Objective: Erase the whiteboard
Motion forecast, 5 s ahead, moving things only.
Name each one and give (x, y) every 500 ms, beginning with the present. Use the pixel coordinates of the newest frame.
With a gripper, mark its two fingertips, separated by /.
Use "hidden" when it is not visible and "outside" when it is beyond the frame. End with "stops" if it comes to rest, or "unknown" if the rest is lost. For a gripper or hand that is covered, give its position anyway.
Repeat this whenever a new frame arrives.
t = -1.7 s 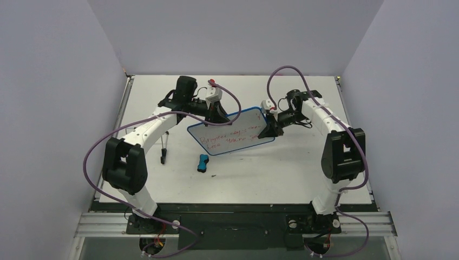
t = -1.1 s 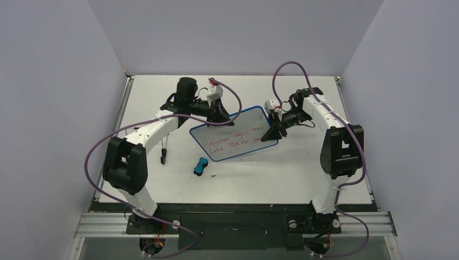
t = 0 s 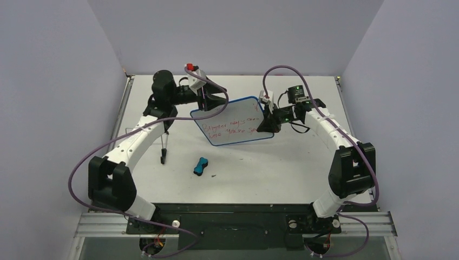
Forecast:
small blue eraser: (201, 167) (201, 167) (201, 167) (201, 167) (201, 167) (201, 166) (202, 165) (209, 147) (222, 135) (237, 126) (252, 116)
robot's left gripper: (226, 90)/(228, 99) (196, 105)/(203, 109) (190, 164)/(200, 163) (193, 163)/(204, 164) (197, 163)/(205, 164) (198, 164)/(204, 165) (200, 165)/(203, 165) (208, 140)/(211, 141) (219, 142)/(222, 143) (229, 122)/(232, 123) (247, 112)/(251, 113)

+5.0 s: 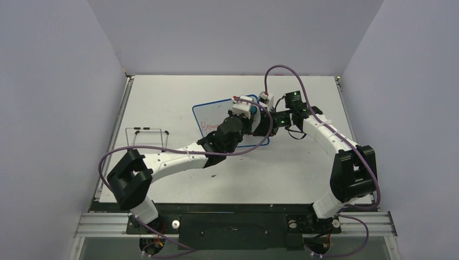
small blue eraser: (253, 116) (255, 112) (256, 110) (256, 107) (255, 103) (256, 107) (256, 107) (256, 104) stops
robot's left gripper: (248, 112)/(251, 113) (248, 102)/(252, 103) (253, 111)/(256, 113) (249, 104)/(252, 106) (250, 102)/(254, 103) (251, 108)/(254, 110) (249, 109)/(252, 111) (250, 106)/(253, 107) (250, 106)/(254, 107) stops

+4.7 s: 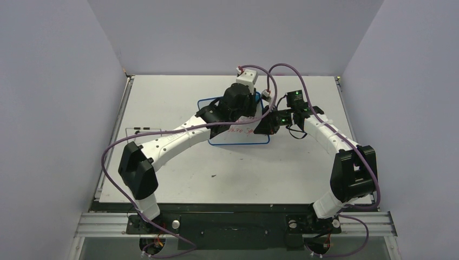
small blue eraser: (256, 101) (254, 105) (252, 110) (238, 115) (203, 125) (205, 124) stops
robot's left gripper: (251, 102)/(255, 103) (252, 104)/(255, 105) (253, 116)/(256, 118) (233, 111)/(236, 111) (196, 130)/(199, 130) (198, 130)/(201, 130) (207, 119)/(210, 119) (210, 127)/(213, 127) (206, 122)/(208, 122) (209, 125)/(211, 126) (205, 121)/(208, 121)

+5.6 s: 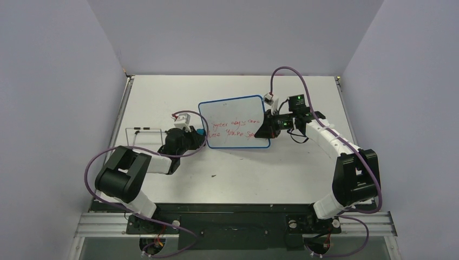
small blue eraser: (202, 137) (202, 134) (204, 140) (199, 131) (204, 130) (208, 128) (210, 130) (211, 128) (214, 133) stops
robot's left gripper: (201, 136)/(203, 136) (203, 126)/(206, 126) (203, 139)/(206, 139) (200, 128)/(203, 127) (199, 130)/(202, 130) (207, 127)/(210, 127) (210, 131)/(212, 131) (209, 125)/(212, 125) (212, 130)/(214, 131) (209, 125)/(211, 125) (214, 131)/(217, 131)

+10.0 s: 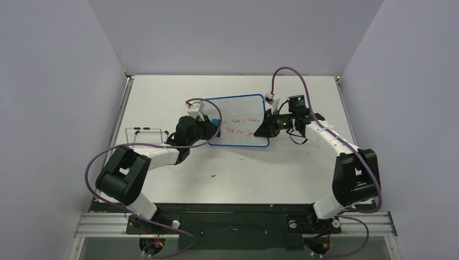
robot's left gripper: (216, 126)/(218, 127) (219, 128)/(222, 128) (215, 123)/(218, 123) (221, 125)/(224, 125) (219, 124)/(222, 124) (220, 126)/(223, 126) (221, 126)/(223, 126) (220, 125)/(222, 125) (225, 133)/(228, 134) (222, 127)/(225, 128) (214, 123)/(217, 123)

